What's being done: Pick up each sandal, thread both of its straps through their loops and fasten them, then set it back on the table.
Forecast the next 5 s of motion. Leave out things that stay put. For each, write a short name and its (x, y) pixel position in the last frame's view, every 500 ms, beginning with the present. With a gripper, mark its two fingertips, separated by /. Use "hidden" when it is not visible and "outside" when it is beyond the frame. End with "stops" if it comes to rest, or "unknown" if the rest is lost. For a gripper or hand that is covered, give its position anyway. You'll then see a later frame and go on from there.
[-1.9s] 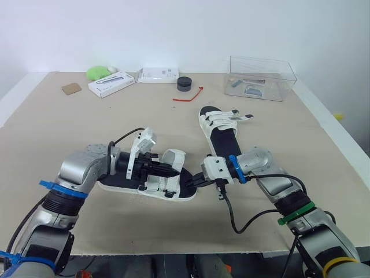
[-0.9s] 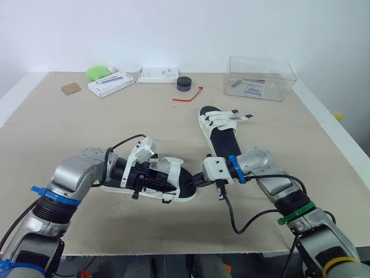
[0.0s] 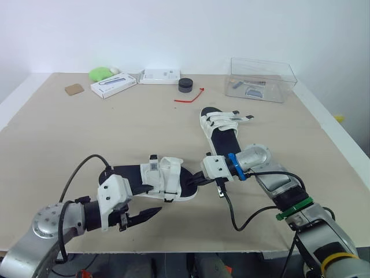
left gripper: (154, 188)/(162, 207) (157, 191)/(164, 211) (150, 221)/(152, 245) (152, 225)/(153, 248) (163, 202)/(170, 219) (169, 198)/(175, 213) (172, 199)/(174, 205) (167, 206)/(166, 219) (157, 216)/(154, 249) (168, 203)/(152, 231) (184, 206)/(165, 229)

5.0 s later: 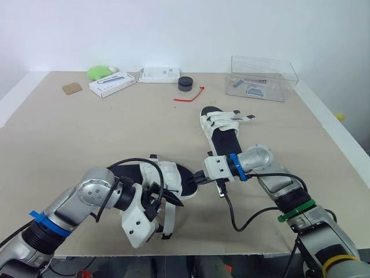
white and black strap sandal: (149, 179) (149, 179) (149, 179) (149, 179) (149, 179) (149, 179) (149, 179) (149, 179) (154, 181) (157, 180) (162, 175)
left gripper: (184, 206)/(165, 229) (183, 194)/(177, 202) (182, 166)/(182, 168) (175, 163)/(176, 164) (165, 153)/(170, 157) (163, 135)/(169, 143) (175, 153)/(176, 156) (162, 147)/(164, 149) (142, 153)/(147, 173) (156, 152)/(155, 184) (166, 152)/(162, 177)
right gripper: (187, 180)/(187, 183) (187, 180)/(187, 183) (187, 180)/(187, 182) (187, 180)/(188, 182) (188, 180)/(188, 182) (188, 180)/(188, 182) (188, 180)/(188, 182) (188, 180)/(188, 182) (213, 157)/(211, 175) (227, 143)/(221, 166) (225, 144)/(218, 169)

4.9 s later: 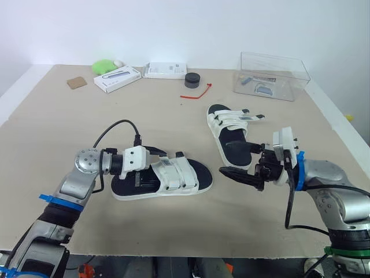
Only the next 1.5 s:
white and black strap sandal: (162, 178) (162, 163) (134, 144) (111, 129)
left gripper: (167, 153)/(162, 182) (161, 145)/(162, 155) (133, 125)/(135, 133) (110, 108)/(114, 115)
right gripper: (225, 144)/(219, 169) (223, 145)/(217, 171) (216, 142)/(208, 167) (210, 138)/(201, 163)

